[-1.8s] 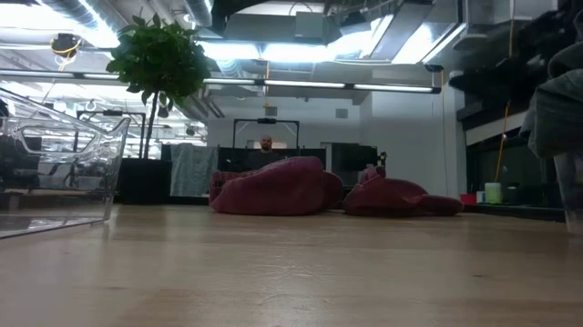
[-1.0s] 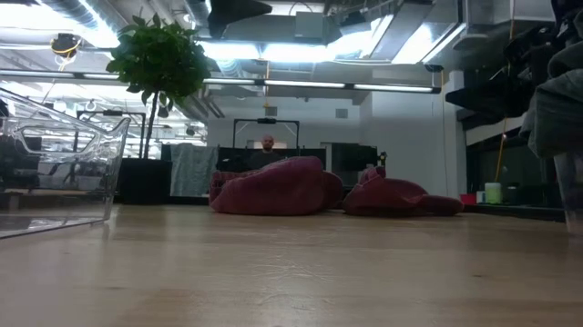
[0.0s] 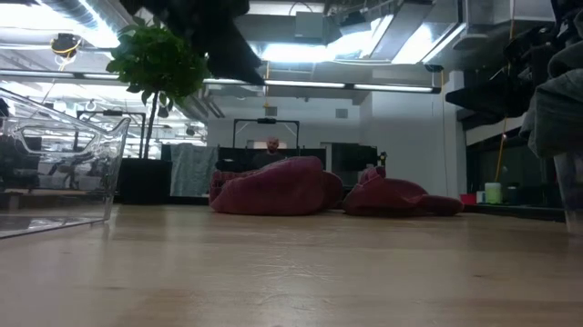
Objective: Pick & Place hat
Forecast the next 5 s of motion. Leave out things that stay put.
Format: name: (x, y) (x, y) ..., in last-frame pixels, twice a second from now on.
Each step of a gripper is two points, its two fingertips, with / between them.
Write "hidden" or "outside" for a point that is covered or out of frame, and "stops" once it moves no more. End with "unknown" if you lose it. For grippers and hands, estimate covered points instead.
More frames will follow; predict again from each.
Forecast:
maroon baseball cap: (273, 186) (273, 186) (273, 187) (273, 189) (273, 190) (273, 190) (269, 190) (272, 175) (295, 137) (296, 139) (291, 149)
robot's left gripper: (262, 88)/(261, 72) (262, 123)/(259, 115) (260, 160)/(261, 167) (264, 181)/(269, 190) (257, 204)/(264, 213) (254, 209)/(257, 214) (255, 214)/(256, 215) (260, 182)/(260, 182) (296, 117)/(296, 116) (308, 99)/(308, 98) (280, 139)/(280, 138)

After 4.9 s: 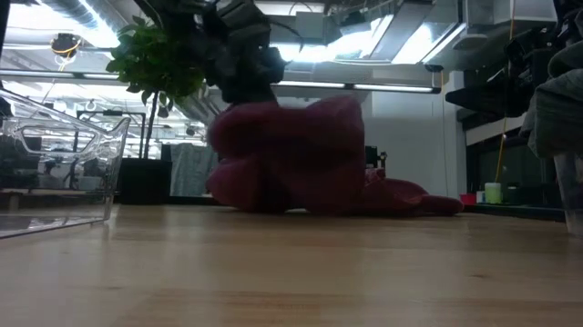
maroon baseball cap: (291, 148) (287, 155) (285, 166) (284, 179) (291, 165) (309, 114) (297, 35) (286, 13) (286, 7) (293, 15) (287, 18)
robot's left gripper: (285, 129)/(286, 128) (276, 146)/(275, 143) (277, 143)/(270, 134) (299, 157)/(297, 153) (293, 178)/(294, 174) (334, 26)/(334, 25) outside outside outside outside outside
robot's right gripper: (447, 100)/(446, 101) (447, 100)/(446, 101) (447, 100)/(446, 101) (447, 100)/(446, 101) (447, 100)/(446, 101) (447, 100)/(446, 101) (446, 99)/(446, 100) (444, 93)/(444, 94) (439, 85)/(439, 87) (415, 21)/(411, 46) (372, 39)/(375, 69)

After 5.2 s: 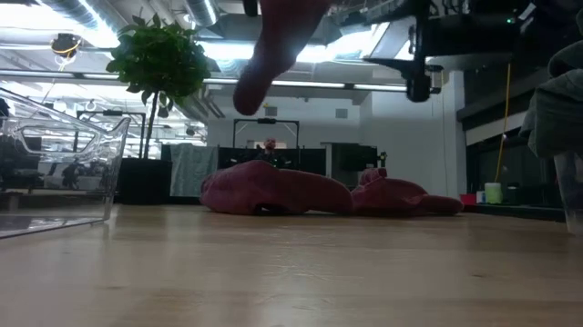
maroon baseball cap: (287, 18) (288, 22) (286, 25) (285, 30) (313, 65) (331, 94) (322, 79) (313, 65) (308, 65) (303, 69) (298, 67)
robot's left gripper: outside outside outside outside (297, 14)/(298, 10) (282, 56)/(289, 39) (298, 15)/outside (317, 25)/(326, 5) (315, 28)/(324, 10) (297, 12)/outside (296, 34)/(309, 23)
robot's right gripper: (361, 27)/(361, 60) outside/(322, 18) (308, 1)/(308, 34) (307, 16)/(307, 20) (327, 32)/(328, 36) (350, 60)/(351, 63) (353, 36)/(354, 39) (316, 9)/(316, 12) (308, 6)/(308, 10) (309, 22)/(310, 25) (297, 25)/(298, 28)

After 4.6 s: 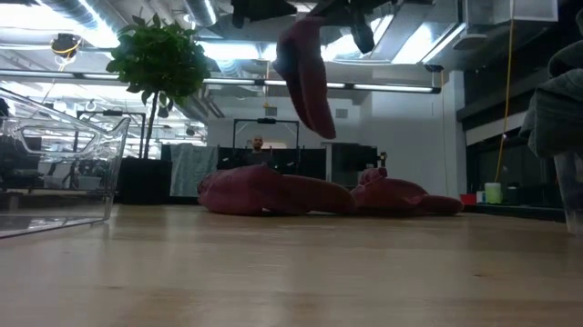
maroon baseball cap: (302, 70) (296, 66) (290, 63) (284, 59) (277, 59) (277, 67) (283, 64) (276, 50) (260, 39) (246, 36) (238, 29)
robot's left gripper: (297, 16)/outside (289, 40)/(304, 32) (283, 43)/(297, 41) (291, 35)/(291, 35) (285, 29)/(286, 29) (284, 25)/(285, 24) (291, 17)/(292, 16) outside outside outside outside
robot's right gripper: (308, 21)/(309, 24) (295, 24)/(296, 27) (291, 12)/(292, 16) (290, 12)/(293, 19) (307, 12)/(307, 21) outside/(352, 4) outside/(345, 12) outside/(326, 30) outside/(299, 23) (251, 10)/(259, 44) (250, 14)/(250, 17)

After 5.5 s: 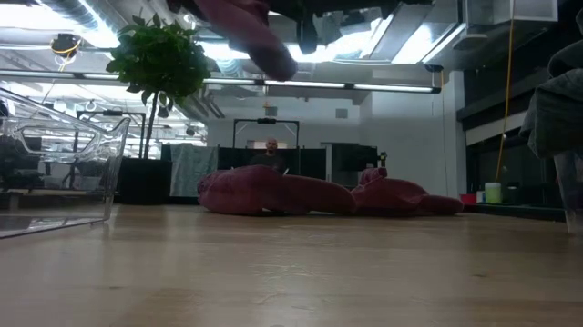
maroon baseball cap: (240, 18) (236, 23) (235, 36) (237, 43) (235, 38) (234, 34) (197, 25) (95, 5) (33, 44) (31, 86) (25, 104)
robot's left gripper: (228, 0)/outside outside (235, 6)/outside (246, 29)/(256, 0) (254, 20)/(258, 3) outside outside outside outside outside outside
robot's right gripper: outside/(254, 0) (252, 1)/(253, 2) (258, 24)/(259, 25) (259, 27)/(259, 28) (262, 34)/(262, 35) (259, 25)/(260, 27) outside outside outside stops

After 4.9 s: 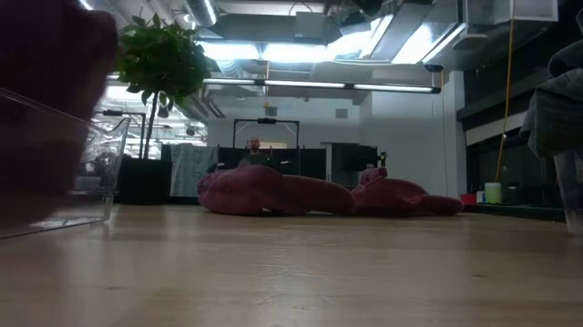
maroon baseball cap: (27, 104) (14, 104) (10, 110) (6, 116) (5, 118) (5, 118) (41, 129) (96, 143) (171, 153) stops
clear plastic bin: (27, 165) (27, 165) (27, 165) (27, 165) (27, 165) (27, 165) (50, 155) (87, 147) (146, 154) stops
robot's left gripper: outside (36, 9)/(47, 2) outside outside outside outside outside (30, 138)/(30, 138) (109, 106)/(109, 106) (180, 56)/(184, 49) (211, 111)/(215, 96)

